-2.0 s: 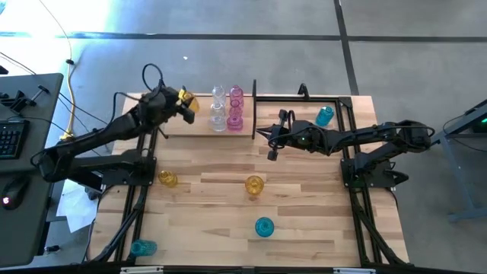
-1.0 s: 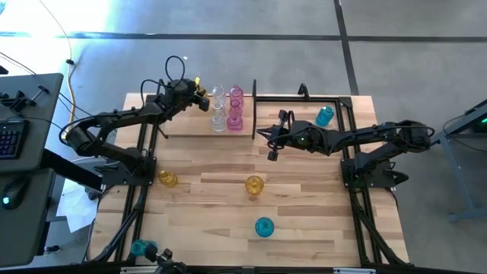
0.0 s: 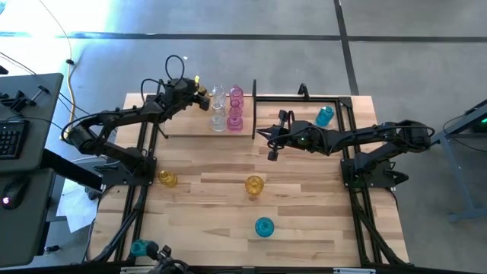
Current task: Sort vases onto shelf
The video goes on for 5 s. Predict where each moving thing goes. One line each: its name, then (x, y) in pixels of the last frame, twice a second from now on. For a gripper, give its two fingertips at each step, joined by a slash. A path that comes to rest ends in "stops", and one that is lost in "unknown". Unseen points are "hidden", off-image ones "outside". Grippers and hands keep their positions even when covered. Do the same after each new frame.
round yellow glass vase: (254, 186) (254, 186) (254, 186) (254, 186) (254, 185) (254, 184) (250, 181) (241, 174) (235, 170) (234, 168) (230, 163)
robot's left gripper: (199, 87)/(206, 91) (196, 83)/(204, 87) (206, 96)/(211, 102) (220, 130)/(220, 130) (219, 137)/(219, 137) (219, 138)/(219, 138) (219, 138)/(219, 138) (219, 139)/(219, 139) (220, 152)/(220, 152) (221, 157)/(221, 158) (220, 157)/(220, 163)
robot's right gripper: (257, 131)/(257, 131) (257, 131)/(257, 131) (257, 132)/(257, 132) (259, 144)/(259, 144) (260, 177)/(262, 166) (254, 190)/(255, 177) (249, 178)/(250, 173) (245, 166)/(245, 165) (247, 165)/(247, 162) (242, 178)/(242, 177) (233, 167)/(233, 167)

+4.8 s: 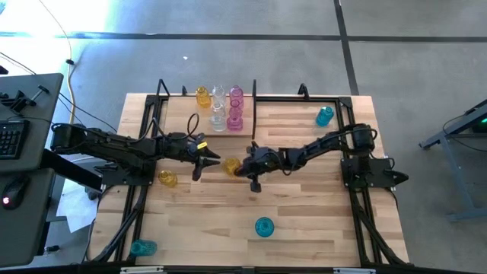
round yellow glass vase: (231, 167) (228, 158) (228, 158) (230, 158) (230, 158) (231, 157) (227, 152) (209, 141) (196, 123) (197, 113) (199, 108)
robot's left gripper: (220, 158)/(220, 162) (219, 151)/(221, 159) (223, 147)/(225, 157) (230, 148)/(232, 159) (231, 149)/(232, 160) (233, 149)/(235, 160) (233, 146)/(235, 155) (209, 131)/(213, 139) (193, 113)/(200, 119) (196, 102)/(204, 106) (197, 99)/(204, 104)

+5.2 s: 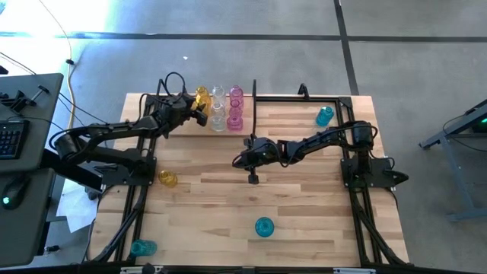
robot's left gripper: (197, 99)/(204, 104) (197, 99)/(206, 105) (192, 96)/(201, 102) (187, 102)/(196, 109) (208, 143)/(208, 147) (208, 164)/(208, 166) (176, 172)/(177, 175) (166, 171)/(170, 179) (162, 171)/(166, 178) (163, 175)/(164, 178) (165, 174)/(166, 175)
robot's right gripper: (233, 166)/(233, 166) (233, 166)/(233, 166) (233, 166)/(233, 166) (233, 166)/(233, 166) (233, 163)/(233, 163) (229, 161)/(229, 161) (245, 152)/(245, 152) stops

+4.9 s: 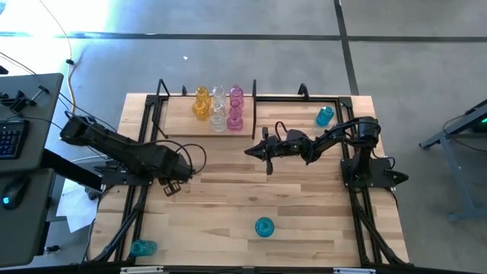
small yellow glass vase: hidden (181, 167) (194, 139) (201, 127) (202, 125) stops
robot's left gripper: (165, 174)/(166, 177) (172, 163)/(172, 164) (189, 133)/(189, 134) (198, 124)/(198, 125) (198, 121)/(198, 123) (198, 120)/(198, 125) (197, 118)/(197, 124) (197, 116)/(197, 122) (196, 113)/(196, 119) (195, 112)/(196, 118) (195, 124)/(196, 126)

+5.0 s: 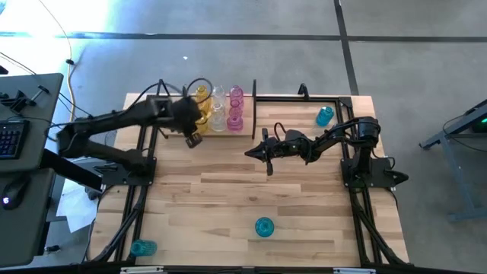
robot's left gripper: (195, 124)/(196, 126) (199, 135)/(199, 135) (200, 128)/(200, 128) (202, 132)/(202, 132) (212, 144)/(212, 144) (213, 146)/(213, 146) (214, 161)/(214, 161) (194, 178)/(194, 178) (161, 207)/(161, 209) (139, 235)/(139, 242) (137, 240)/(138, 247)
robot's right gripper: (245, 154)/(245, 154) (245, 154)/(245, 154) (245, 154)/(245, 154) (245, 154)/(245, 154) (249, 149)/(249, 149) (286, 126)/(290, 122) (278, 134)/(284, 126) (256, 147)/(256, 145) (255, 152)/(255, 152) stops

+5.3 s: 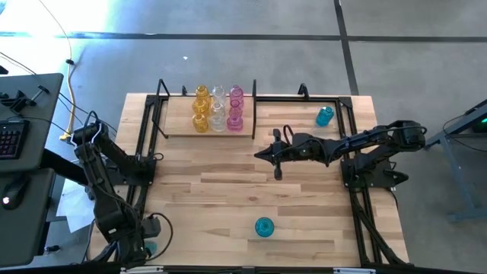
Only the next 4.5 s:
teal glass vase: (143, 248) (145, 250) (165, 229) (188, 183) (190, 162) (189, 162) (186, 161) stops
robot's left gripper: (136, 241)/(137, 248) (139, 242)/(139, 248) (160, 223)/(160, 224) (182, 176)/(182, 177) (184, 154)/(185, 154) (183, 152)/(183, 157) (179, 150)/(179, 155) (178, 150)/(179, 155) (178, 150)/(179, 155) (177, 147)/(178, 150)

